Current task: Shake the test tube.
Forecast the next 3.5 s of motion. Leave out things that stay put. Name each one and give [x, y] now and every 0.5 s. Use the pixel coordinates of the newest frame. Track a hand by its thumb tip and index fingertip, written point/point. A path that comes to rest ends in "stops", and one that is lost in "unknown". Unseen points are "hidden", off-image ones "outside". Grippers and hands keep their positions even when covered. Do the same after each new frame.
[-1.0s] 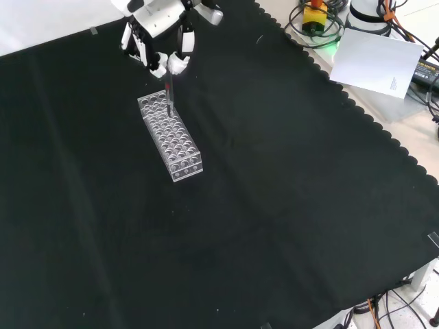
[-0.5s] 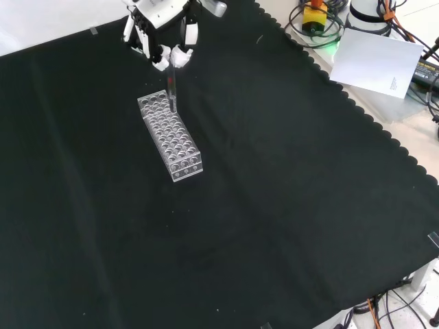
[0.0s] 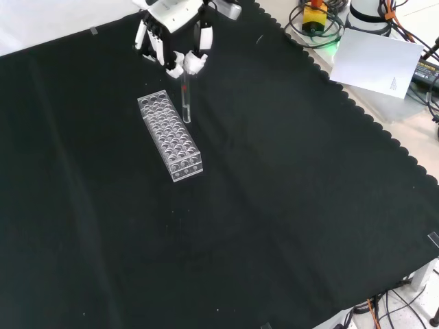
clear test tube: [185, 94] [179, 80] [172, 67] [167, 57] [176, 77] [183, 96] [177, 84] [165, 59]
robot hand: [189, 68]/[178, 72] [182, 55]/[172, 59] [176, 42]/[165, 46] [172, 33]/[161, 36] [180, 51]/[169, 56] [187, 68]/[176, 73] [181, 58]/[170, 62] [170, 34]/[159, 38]

